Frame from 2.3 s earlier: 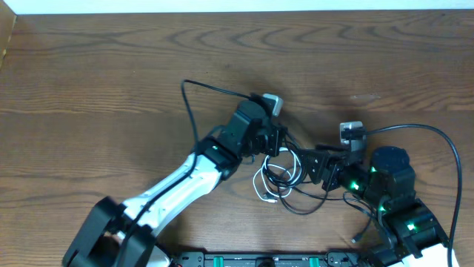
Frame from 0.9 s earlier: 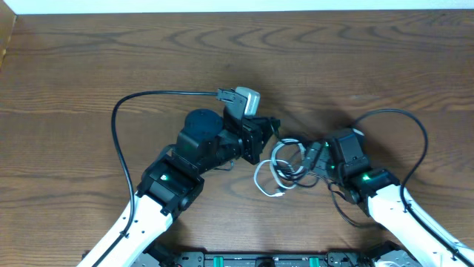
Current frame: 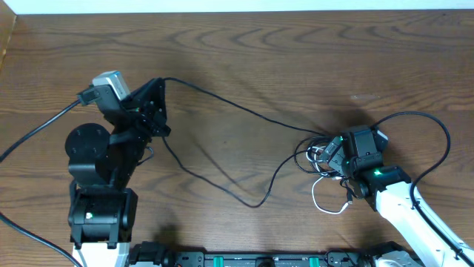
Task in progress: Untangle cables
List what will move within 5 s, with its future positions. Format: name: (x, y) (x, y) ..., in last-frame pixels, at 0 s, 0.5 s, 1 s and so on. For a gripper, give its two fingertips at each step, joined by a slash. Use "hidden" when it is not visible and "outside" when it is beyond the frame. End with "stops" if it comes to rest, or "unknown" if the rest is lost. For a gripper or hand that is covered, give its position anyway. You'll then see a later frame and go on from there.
black cable: (267, 152) (273, 154) (281, 156) (286, 157) (289, 156) (292, 156) (293, 154) (293, 153) (289, 150) (286, 146) (287, 143)
white cable: (325, 174) (324, 171) (323, 169) (324, 168) (325, 168) (327, 169) (326, 169) (326, 169) (319, 166) (309, 161) (304, 159)
robot's left gripper: (158, 81)/(160, 81) (165, 125)/(189, 109) (225, 144)/(248, 128) (272, 148)/(299, 134) (297, 156)/(320, 139) (292, 164)/(307, 143) (288, 158)/(296, 147) (290, 148)/(298, 137) (290, 142)/(291, 141) (277, 102)/(278, 102) (227, 115)/(244, 110)
robot's right gripper: (330, 147)/(359, 168) (324, 142)/(353, 161) (323, 144)/(352, 163) (356, 146)/(382, 171) (382, 169)/(409, 198) (383, 171)/(409, 201) (381, 173)/(409, 202) (379, 173)/(406, 202) (377, 174)/(404, 202) (372, 175)/(399, 202) (354, 166)/(382, 185)

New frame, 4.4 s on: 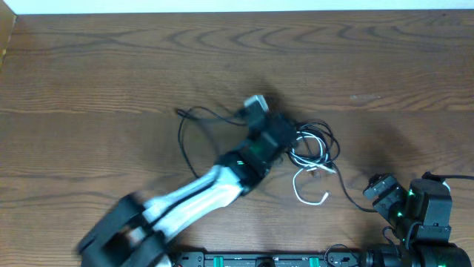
black cable: (285, 147) (287, 144) (287, 143) (287, 143) (287, 143) (284, 144) (285, 134) (283, 135) (280, 139) (277, 141) (275, 143)
white cable: (310, 161) (305, 159) (304, 159) (304, 159) (304, 159) (299, 159) (302, 148) (302, 152) (300, 161) (302, 165) (304, 170)
robot's left gripper: (282, 111)/(283, 111) (241, 109)/(245, 108) (174, 118)/(203, 103) (217, 129)/(244, 118) (220, 139)/(247, 128) (219, 139)/(247, 128) (219, 140)/(248, 128) (219, 140)/(248, 128) (221, 138)/(249, 127) (167, 170)/(199, 157) (178, 138)/(211, 122)
robot's right gripper: (374, 176)/(401, 204) (356, 165)/(384, 185) (352, 165)/(380, 182) (340, 152)/(367, 163) (319, 142)/(341, 154) (309, 143)/(315, 146) (317, 126)/(317, 126) (318, 129)/(318, 129) (316, 133)/(316, 133) (316, 137)/(316, 137) (317, 139)/(317, 139)

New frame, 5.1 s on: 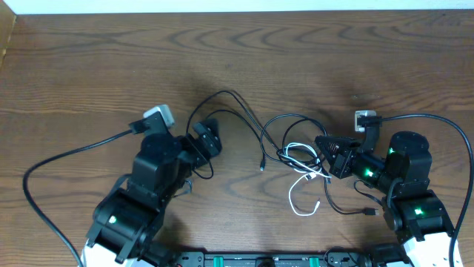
black cable: (274, 143) (274, 144) (274, 144) (274, 145) (273, 146) (272, 148) (269, 152) (271, 154) (273, 156) stops
white cable: (304, 171) (305, 171) (306, 172) (302, 171) (293, 165) (284, 163) (279, 169) (282, 172) (283, 174) (285, 177) (286, 178)
robot's left gripper: (185, 137)/(218, 123) (252, 161)/(278, 143) (281, 171)/(301, 153) (286, 160)/(287, 159) (278, 149)/(279, 148) (269, 151)/(270, 151) (268, 152)/(270, 153) (277, 157)/(279, 158) (278, 158)/(279, 159) (280, 161)/(282, 162) (281, 163)/(282, 163)
robot's right gripper: (317, 139)/(317, 139) (318, 140)/(318, 140) (318, 140)/(318, 140) (316, 144)/(316, 144) (327, 166)/(327, 166) (350, 149)/(351, 150) (319, 156)/(322, 157) (304, 163)/(305, 163) (306, 166)/(310, 166) (311, 170)/(315, 170) (314, 174)/(318, 174)

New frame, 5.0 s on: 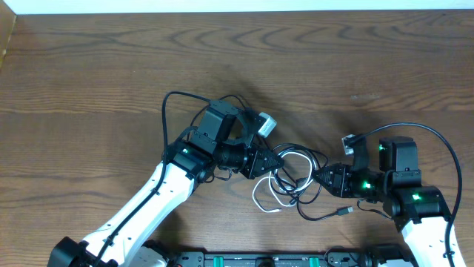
black cable: (274, 159) (274, 158) (275, 158) (276, 158) (270, 151) (265, 149) (272, 154) (271, 154) (270, 154) (274, 157) (278, 160)
white cable: (286, 178) (285, 178) (285, 180) (286, 182) (279, 170) (276, 164) (283, 171) (282, 172) (278, 171) (284, 178) (292, 186)
robot's left gripper: (281, 163)/(282, 163) (286, 163)/(287, 164) (287, 164)/(288, 165) (292, 164)/(293, 165) (269, 145)/(271, 145) (277, 149)/(278, 150) (285, 156)/(286, 157) (286, 157)/(286, 158) (276, 150)/(282, 153) (264, 146)/(283, 156) (263, 146)/(283, 154)
robot's right gripper: (314, 174)/(318, 174) (312, 171)/(314, 171) (305, 170)/(307, 169) (303, 171)/(304, 171) (302, 174)/(304, 173) (305, 172)/(309, 171) (307, 170)/(311, 170) (306, 169)/(306, 169) (301, 172)/(301, 172) (300, 166)/(300, 166) (301, 161)/(301, 161)

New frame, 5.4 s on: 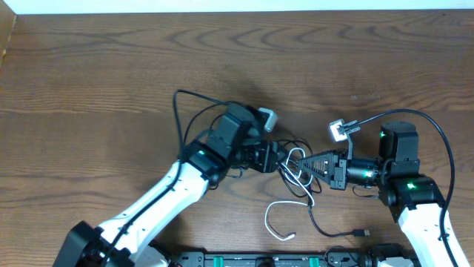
white cable: (292, 187) (295, 188) (298, 178) (297, 178) (296, 180) (300, 181) (303, 182) (303, 182) stops
robot's left gripper: (272, 149)/(287, 155) (285, 150)/(286, 151) (276, 148)/(280, 149) (270, 149)/(282, 153) (269, 151)/(281, 156) (268, 153)/(280, 157) (267, 153)/(280, 157) (262, 152)/(281, 158) (241, 143)/(261, 146) stops
robot's right gripper: (300, 162)/(300, 162) (301, 163)/(301, 163) (304, 156)/(304, 156) (314, 143)/(314, 143) (308, 171)/(308, 171) (319, 162)/(319, 162) (332, 155)/(332, 155) (324, 129)/(338, 131) (326, 162)/(341, 166) (317, 180)/(321, 183) (303, 186)/(308, 189)

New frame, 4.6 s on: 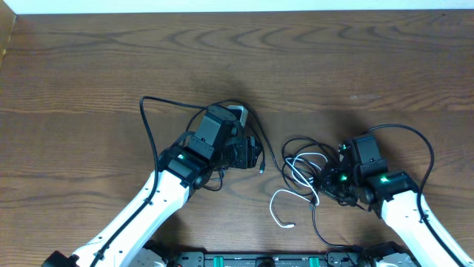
black cable: (285, 162) (286, 162) (287, 163) (288, 164) (290, 166) (287, 159) (279, 143) stops
white cable: (300, 182) (299, 183) (301, 185) (303, 187) (306, 192) (298, 184) (279, 163) (284, 157) (294, 155) (297, 152) (296, 152)
robot's left gripper: (240, 145)/(260, 149) (240, 145)/(260, 149) (239, 147)/(259, 151) (238, 149)/(259, 152) (238, 149)/(259, 152) (238, 149)/(259, 152) (208, 135)/(228, 132) (205, 137)/(225, 134) (204, 139)/(225, 135) (202, 139)/(227, 135) (199, 140)/(231, 134)
robot's right gripper: (313, 182)/(317, 185) (301, 183)/(307, 187) (304, 183)/(312, 191) (301, 182)/(311, 191) (305, 190)/(314, 199) (314, 190)/(324, 196) (272, 151)/(285, 149) (283, 138)/(305, 133) (299, 153)/(315, 154) (307, 152)/(320, 159) (288, 147)/(288, 147)

